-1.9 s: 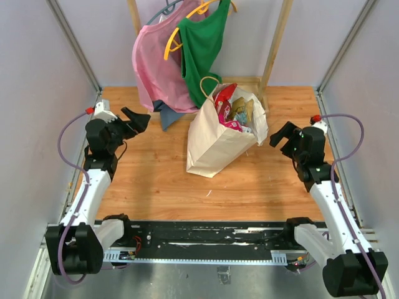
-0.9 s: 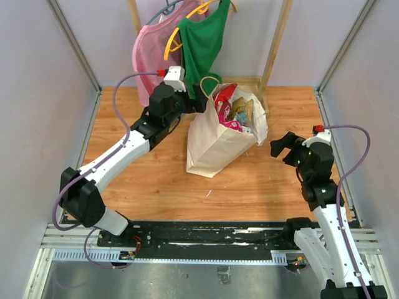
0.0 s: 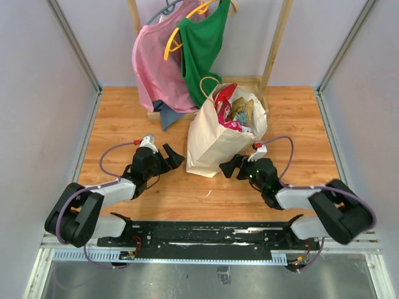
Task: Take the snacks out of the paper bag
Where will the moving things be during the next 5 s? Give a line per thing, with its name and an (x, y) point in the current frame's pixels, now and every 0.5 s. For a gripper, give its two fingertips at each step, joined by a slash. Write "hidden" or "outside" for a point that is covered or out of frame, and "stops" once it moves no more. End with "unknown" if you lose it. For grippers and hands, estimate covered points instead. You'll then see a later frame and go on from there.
paper bag: (224, 132) (221, 130) (222, 130) (224, 125) (240, 121) (247, 125) (253, 125) (272, 123) (278, 122) stops
pink snack bag: (228, 126) (222, 125) (221, 123) (217, 117) (221, 118) (226, 124) (235, 126) (260, 121) (270, 119) stops
red and white chips bag: (224, 105) (220, 104) (223, 103) (223, 97) (229, 97) (230, 104) (236, 106) (258, 101) (267, 100) stops
gold snack bag: (242, 110) (240, 109) (244, 109) (248, 102) (251, 86) (252, 92) (262, 98) (284, 98) (291, 98) stops
robot's left gripper: (169, 163)/(183, 157) (168, 142)/(183, 137) (176, 133)/(191, 127) (191, 135)/(206, 127) (222, 136)/(236, 129) (199, 157)/(216, 155) (167, 154)/(185, 151) (178, 110)/(199, 111) (217, 97)/(237, 102) (242, 93)/(262, 101) (244, 96)/(257, 100)
robot's right gripper: (220, 164)/(236, 164) (212, 159)/(227, 157) (214, 157)/(231, 152) (214, 155)/(232, 146) (234, 146)/(254, 133) (234, 135)/(253, 122) (235, 142)/(253, 127) (241, 147)/(261, 140) (255, 153)/(276, 147) (257, 155)/(279, 151) (257, 156)/(278, 152)

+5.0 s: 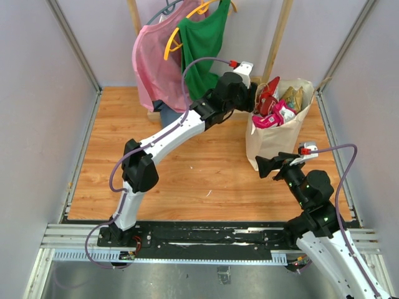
paper bag: (279, 122) (275, 123) (257, 124) (234, 131) (224, 142) stops
pink snack bag: (272, 118) (267, 120) (242, 125) (208, 140) (200, 163) stops
red and white chips bag: (268, 99) (261, 101) (236, 109) (205, 124) (201, 142) stops
gold snack bag: (293, 98) (288, 99) (269, 100) hidden hidden hidden hidden hidden hidden hidden hidden
robot's left gripper: (244, 96)/(256, 100) (247, 100)/(247, 100) (216, 112)/(216, 112) (190, 134)/(190, 134) (173, 151)/(190, 148) (147, 135)/(166, 130) (172, 140)/(186, 142) (188, 141)/(199, 142) (196, 135)/(201, 136) stops
robot's right gripper: (257, 156)/(278, 152) (256, 156)/(278, 152) (252, 158)/(273, 155) (246, 159)/(265, 156) (242, 161)/(261, 158) (238, 162)/(257, 159) (239, 161)/(258, 157) (245, 158)/(264, 157) (264, 155)/(274, 159) (262, 151)/(272, 154) (262, 149)/(269, 151)

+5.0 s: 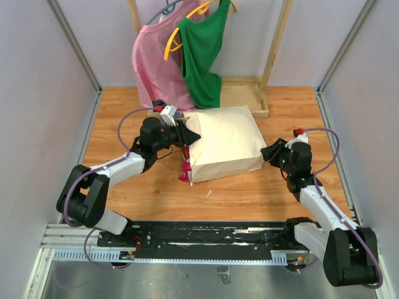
paper bag: (224, 143) (225, 143) (234, 143) (252, 144) (266, 145) (269, 143) (272, 144) (266, 144) stops
pink snack bag: (199, 163) (199, 163) (205, 163) (219, 163) (235, 164) (241, 164) stops
red and white chips bag: (201, 143) (201, 143) (208, 143) (223, 145) (238, 148) stops
robot's left gripper: (197, 136)/(200, 136) (200, 138)/(203, 138) (211, 135)/(213, 136) (236, 136)/(238, 136) (253, 136)/(255, 137) (258, 133)/(260, 133) (249, 137)/(261, 140) (197, 158)/(211, 165) (220, 173)/(232, 182) (231, 171)/(241, 176) (239, 172)/(239, 172)
robot's right gripper: (262, 149)/(269, 152) (266, 149)/(267, 150) (274, 150)/(275, 151) (294, 153)/(294, 154) (305, 147)/(305, 147) (305, 134)/(305, 134) (301, 118)/(314, 129) (294, 124)/(305, 136) (289, 124)/(299, 133) (288, 124)/(299, 132) (260, 124)/(277, 126)

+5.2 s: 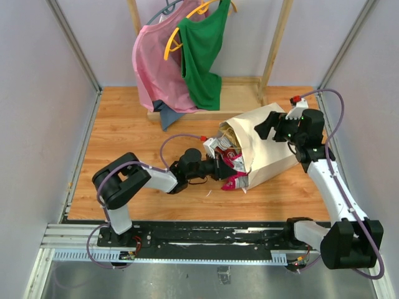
pink snack bag: (241, 168) (224, 166) (188, 152) (141, 132) (103, 118) (98, 126) (98, 131) (100, 130) (106, 124) (112, 116) (108, 113)
robot's left gripper: (237, 172)/(237, 172) (215, 162)/(215, 162) (174, 147)/(174, 147) (136, 132)/(136, 132) (90, 102)/(90, 102) (83, 111)/(83, 111) (75, 121)/(75, 121) (96, 121)/(96, 121) (107, 104)/(107, 103) (110, 92)/(116, 72) (98, 131)/(109, 113)

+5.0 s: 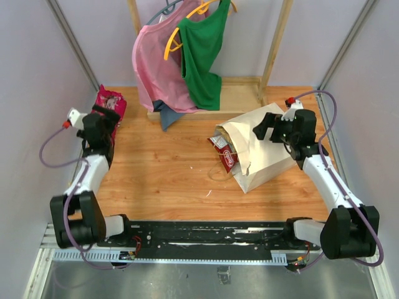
pink snack bag: (108, 113) (108, 113) (116, 111) (122, 109) (120, 102) stops
robot's left gripper: (101, 128)/(111, 110) (102, 134)/(108, 120) (116, 121)/(119, 111) (130, 110)/(133, 100) (137, 98)/(139, 88) (130, 106)/(138, 92) (161, 128)/(173, 119) (188, 132)/(202, 127) (204, 141)/(217, 137) (211, 142)/(216, 140) (212, 141)/(213, 141)

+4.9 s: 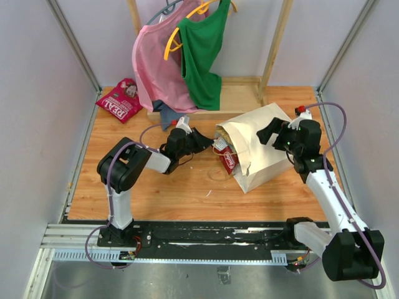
red and white chips bag: (236, 152) (233, 151) (210, 152) (168, 151) (128, 151) (110, 146) (101, 138) (106, 132) (114, 130) (111, 130) (109, 130)
gold snack bag: (229, 138) (229, 136) (225, 142) (221, 149) (219, 154) stops
robot's left gripper: (212, 141)/(213, 141) (211, 137)/(211, 137) (189, 131)/(189, 131) (152, 123)/(152, 123) (101, 137)/(101, 137) (74, 132)/(74, 132) (76, 121)/(76, 121) (87, 116)/(98, 99) (116, 124)/(131, 113) (121, 123)/(135, 114) (165, 128)/(180, 125)
robot's right gripper: (257, 133)/(276, 137) (258, 133)/(276, 137) (257, 133)/(276, 138) (256, 134)/(275, 138) (255, 133)/(272, 138) (254, 134)/(271, 138) (252, 133)/(269, 139) (251, 135)/(267, 140) (248, 136)/(264, 142) (250, 135)/(266, 140) (250, 135)/(266, 139)

